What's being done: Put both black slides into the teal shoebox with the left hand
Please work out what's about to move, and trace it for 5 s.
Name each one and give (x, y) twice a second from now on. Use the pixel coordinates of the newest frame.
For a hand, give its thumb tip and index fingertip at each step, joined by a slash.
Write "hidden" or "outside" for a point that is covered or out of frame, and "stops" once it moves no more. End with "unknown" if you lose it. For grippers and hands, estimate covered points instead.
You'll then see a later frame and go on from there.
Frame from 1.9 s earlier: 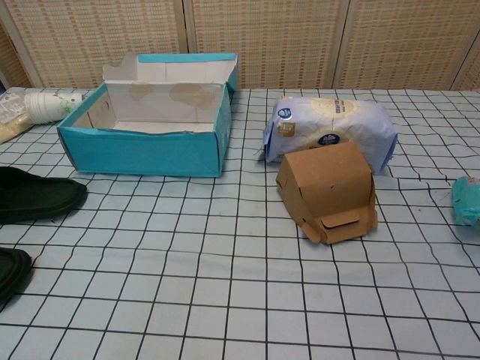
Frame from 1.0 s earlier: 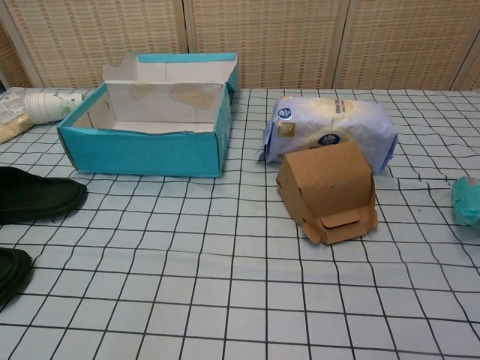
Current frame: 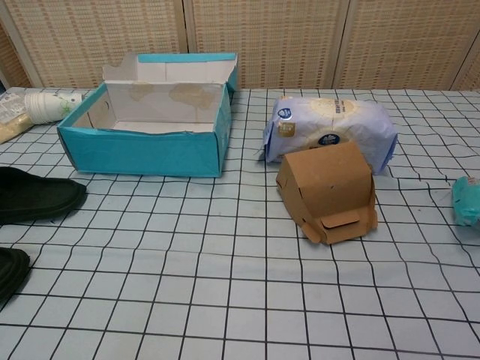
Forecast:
black slide sandal: (11, 274) (12, 266) (9, 241) (17, 174) (58, 94) (120, 64) (143, 96) (157, 108) (153, 117) (148, 120) (148, 119)
five-fingered robot hand: outside outside outside outside (49, 83)/(69, 64) (120, 67)/(133, 52) (146, 100)/(159, 86) (162, 111)/(176, 98) (162, 121)/(176, 110) (162, 125)/(184, 100) (163, 103)/(189, 60)

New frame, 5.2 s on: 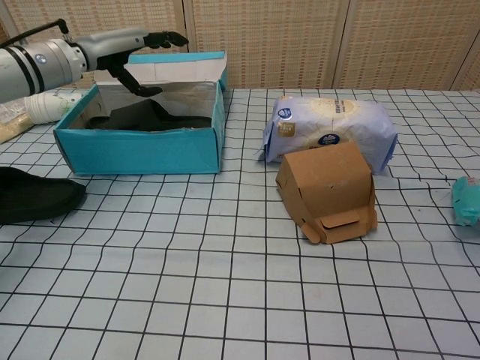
black slide sandal: (31, 196) (31, 196) (31, 196) (31, 196) (31, 195) (29, 191) (26, 180) (23, 145) (22, 92) (40, 54) (94, 51)
five-fingered robot hand: (162, 90)/(188, 42) (68, 141)/(109, 83) (0, 194)/(38, 146) (1, 204)/(38, 168) (8, 198)/(35, 173) (5, 190)/(17, 173) (0, 184)/(3, 167) outside (0, 83)/(3, 72) (14, 43)/(27, 32) (89, 50)/(126, 34)

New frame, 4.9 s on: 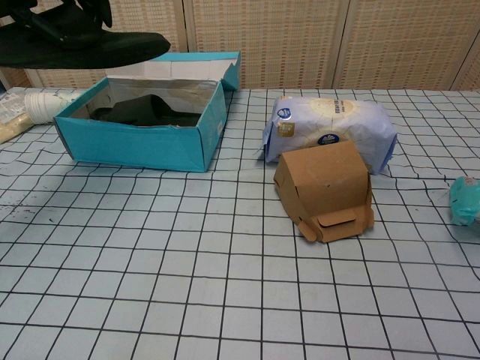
black slide sandal: (79, 43) (146, 77) (166, 91) (140, 97) (133, 103) (132, 104) (132, 104) (132, 104) (132, 104) (131, 106) (131, 101)
five-fingered robot hand: (71, 41)/(109, 26) (148, 78)/(181, 61) (159, 91)/(193, 74) (131, 96)/(163, 83) (111, 96)/(160, 50) (95, 103)/(147, 36) (85, 136)/(118, 80) (88, 132)/(114, 75) (99, 127)/(121, 70) (103, 129)/(128, 91) (99, 119)/(126, 83)

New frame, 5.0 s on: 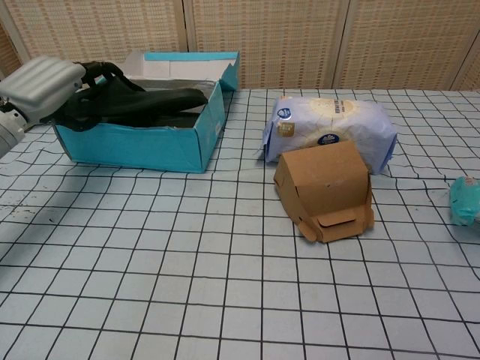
black slide sandal: (131, 101) (145, 75) (156, 89) (140, 95) (128, 112) (127, 116) (126, 117) (126, 117) (126, 117) (128, 124) (126, 130)
five-fingered robot hand: (99, 119)/(126, 83) (95, 94)/(133, 48) (105, 99)/(150, 61) (87, 98)/(132, 66) (82, 104)/(119, 78) (91, 98)/(127, 65) (81, 81)/(122, 56) (78, 102)/(127, 72) (91, 124)/(139, 92) (107, 135)/(147, 107) (106, 146)/(147, 115)

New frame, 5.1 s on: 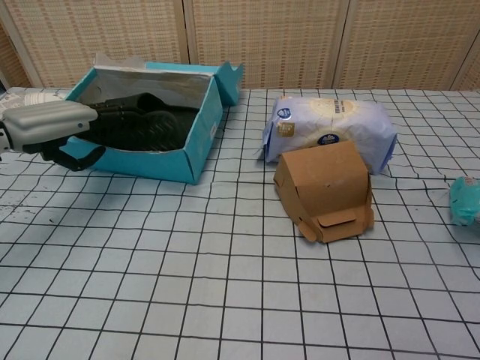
black slide sandal: (140, 112) (137, 119) (137, 118) (135, 118) (132, 117) (129, 115) (116, 111) (117, 110) (122, 112) (133, 115) (133, 115)
black slide sandal: (125, 130) (123, 123) (123, 123) (122, 120) (123, 113) (117, 117) (103, 127) (104, 130) (109, 130) (115, 127) (115, 127)
teal shoebox: (141, 120) (139, 119) (139, 119) (137, 118) (134, 117) (132, 115) (120, 113) (121, 114) (125, 114) (133, 115) (133, 115)
five-fingered robot hand: (104, 148)/(145, 116) (91, 121)/(139, 72) (99, 120)/(142, 78) (105, 121)/(138, 98) (110, 118)/(136, 91) (111, 121)/(138, 98) (104, 135)/(129, 119) (107, 141)/(133, 130) (111, 135)/(143, 115) (118, 115)/(163, 73) (95, 100)/(127, 56)

